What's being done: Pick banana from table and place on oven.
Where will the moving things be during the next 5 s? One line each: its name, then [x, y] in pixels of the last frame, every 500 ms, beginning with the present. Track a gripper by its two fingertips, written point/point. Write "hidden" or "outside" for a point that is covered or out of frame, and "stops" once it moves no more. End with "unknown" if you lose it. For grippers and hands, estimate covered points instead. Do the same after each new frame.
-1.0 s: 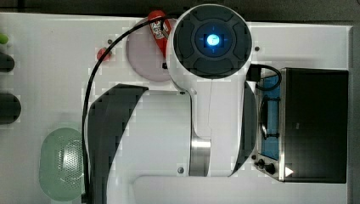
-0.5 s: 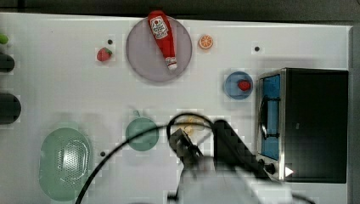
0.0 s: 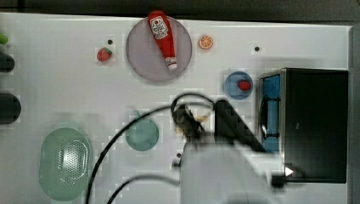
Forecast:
yellow peeled banana: [191, 125] [191, 125] [191, 125] [191, 125] [189, 126] [190, 124] [191, 109] [223, 102] [275, 118] [299, 133] [303, 137]
gripper: [213, 151]/[187, 118] [204, 132]/[187, 110] [205, 131]/[191, 111] [206, 128]/[194, 109] [201, 130]/[194, 121] [202, 129]/[197, 122] [210, 111]/[203, 101] [246, 103]/[238, 91] [302, 128]/[296, 117] [331, 144]/[323, 133] [329, 141]/[320, 129]

